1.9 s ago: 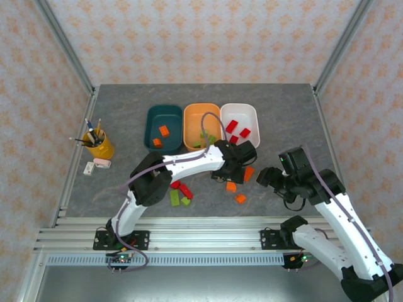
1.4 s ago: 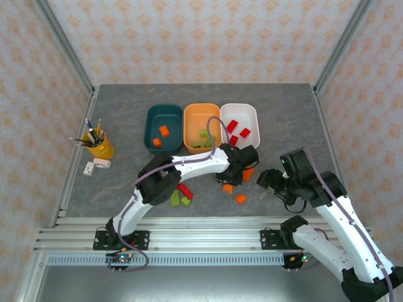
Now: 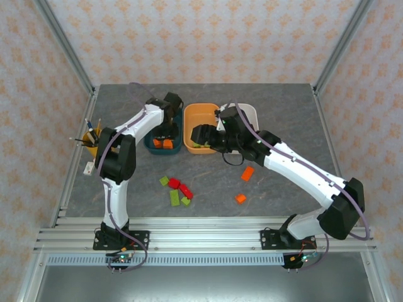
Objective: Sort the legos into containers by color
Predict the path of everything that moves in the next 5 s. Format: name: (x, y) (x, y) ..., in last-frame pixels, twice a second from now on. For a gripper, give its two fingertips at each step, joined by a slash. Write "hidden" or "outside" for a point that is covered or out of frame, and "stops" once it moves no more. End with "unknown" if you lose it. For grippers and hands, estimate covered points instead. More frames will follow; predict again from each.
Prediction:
small red lego: (174, 183) (174, 183) (174, 183) (174, 183) (174, 183) (185, 176) (210, 157) (236, 138) (243, 141) (245, 144) hidden
robot's left gripper: (164, 139)/(169, 139) (163, 143)/(171, 142) (157, 120)/(171, 118) (134, 148)/(150, 141) (115, 194)/(132, 178) (116, 195)/(133, 179) (125, 192)/(142, 177) (148, 175)/(167, 163) (176, 159)/(197, 152) (174, 157)/(196, 150) (175, 159)/(198, 154)
robot's right gripper: (192, 136)/(205, 140) (196, 141)/(209, 146) (201, 142)/(217, 143) (182, 169)/(197, 162) (168, 188)/(181, 177) (173, 184)/(181, 177) (177, 180)/(182, 176) (225, 131)/(232, 131) (241, 140)/(247, 140) (238, 140)/(250, 141) (237, 124)/(250, 126)

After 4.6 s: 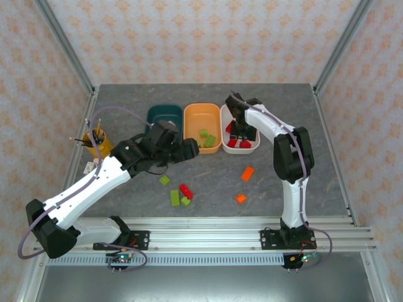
long orange lego: (247, 173) (247, 174) (247, 174) (247, 174) (245, 174) (244, 174) (236, 168) (227, 161) stops
robot's left gripper: (173, 155)/(195, 149) (181, 160)/(204, 157) (229, 164)/(248, 171) (240, 170)/(253, 177) (240, 171)/(249, 175) (238, 173)/(246, 177) (240, 172)/(244, 174) (226, 149)/(232, 150) (222, 159)/(235, 161) (222, 162)/(232, 164) (223, 162)/(229, 163)
robot's right gripper: (237, 138)/(249, 139) (241, 131)/(254, 134) (266, 172)/(279, 179) (275, 190)/(288, 199) (275, 191)/(287, 200) (274, 190)/(286, 199) (273, 189)/(285, 197) (264, 181)/(277, 187) stops

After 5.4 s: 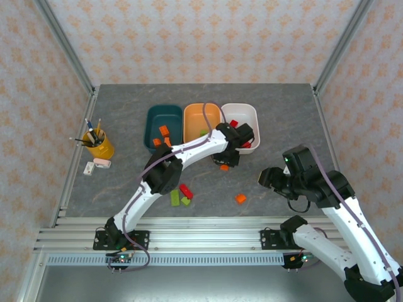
long orange lego: (225, 164) (224, 161) (201, 141) (183, 131) (172, 125) stops
robot's left gripper: (222, 163)/(228, 164) (221, 160)/(227, 161) (198, 139)/(205, 140) (167, 123)/(173, 122) (169, 124)/(175, 123) (166, 125)/(178, 122) (152, 114)/(169, 107) (132, 171)/(152, 162) (122, 199)/(141, 188) (125, 198)/(145, 187) (130, 195)/(148, 184)
robot's right gripper: (262, 179)/(274, 186) (261, 180)/(274, 186) (250, 174)/(263, 179) (225, 149)/(236, 154) (207, 127)/(218, 134) (207, 125)/(218, 131) (209, 139)/(222, 141) (189, 175)/(203, 171) (178, 187)/(189, 182) (183, 190)/(190, 186) (189, 187)/(193, 185)

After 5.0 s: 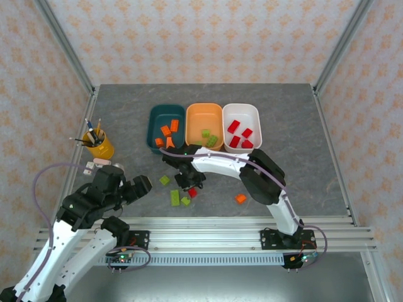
long red lego: (191, 190) (238, 131) (244, 117) (246, 119) (248, 120) stops
robot's left gripper: (129, 195)/(148, 184) (148, 170)/(166, 159) (173, 147)/(191, 137) (181, 139)/(199, 128) (187, 137)/(207, 129) (210, 171)/(231, 176) (228, 196)/(246, 209) (232, 199)/(253, 206) (228, 201)/(250, 200) (232, 201)/(247, 193) (239, 203)/(246, 198)
robot's right gripper: (189, 188)/(192, 186) (231, 129)/(236, 129) (244, 112)/(248, 112) (244, 118)/(248, 118) (242, 114)/(252, 114) (257, 139)/(270, 144) (278, 170)/(291, 179) (286, 171)/(299, 180) stops

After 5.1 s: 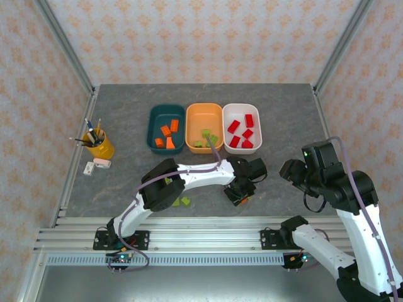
square orange lego: (242, 199) hidden hidden (174, 131) (175, 134) (175, 136) (175, 136) (175, 136) (175, 136) (175, 136) hidden
robot's left gripper: (239, 203)/(246, 198) (226, 184)/(234, 180) (175, 133)/(182, 129) (170, 131)/(177, 129) (169, 136)/(178, 133) (164, 133)/(177, 129) (124, 148)/(145, 138) (92, 195)/(112, 179) (93, 199)/(113, 183) (100, 200)/(119, 185) (124, 184)/(141, 171)
robot's right gripper: (285, 170)/(299, 178) (278, 164)/(292, 171) (235, 143)/(247, 149) (214, 137)/(226, 142) (212, 136)/(225, 141) (206, 138)/(219, 142) (179, 169)/(194, 165) (162, 184)/(176, 175) (162, 186)/(171, 180) (164, 183)/(169, 180) (183, 140)/(189, 139)

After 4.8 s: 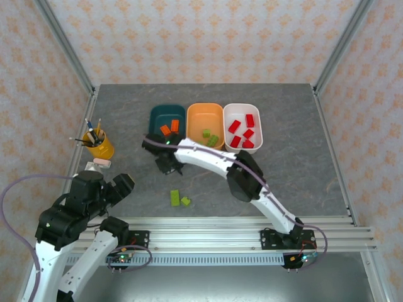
long green lego: (174, 198) (174, 198) (174, 198) (174, 198) (174, 198) (174, 196) (173, 193) (171, 189) (180, 164) (195, 132) (197, 128)
robot's left gripper: (111, 194)/(129, 180) (137, 170)/(153, 157) (146, 156)/(162, 144) (139, 159)/(157, 147) (109, 185)/(129, 172) (107, 193)/(127, 181) (109, 195)/(129, 183) (109, 195)/(129, 183) (124, 187)/(142, 176) (143, 157)/(160, 145) (155, 137)/(172, 126)
robot's right gripper: (170, 169)/(175, 166) (199, 120)/(205, 120) (203, 125)/(213, 127) (194, 119)/(205, 120) (169, 181)/(182, 176) (170, 195)/(184, 193) (170, 196)/(181, 194) (170, 195)/(177, 194) (175, 164)/(181, 164) (197, 117)/(203, 118) (194, 125)/(200, 126)

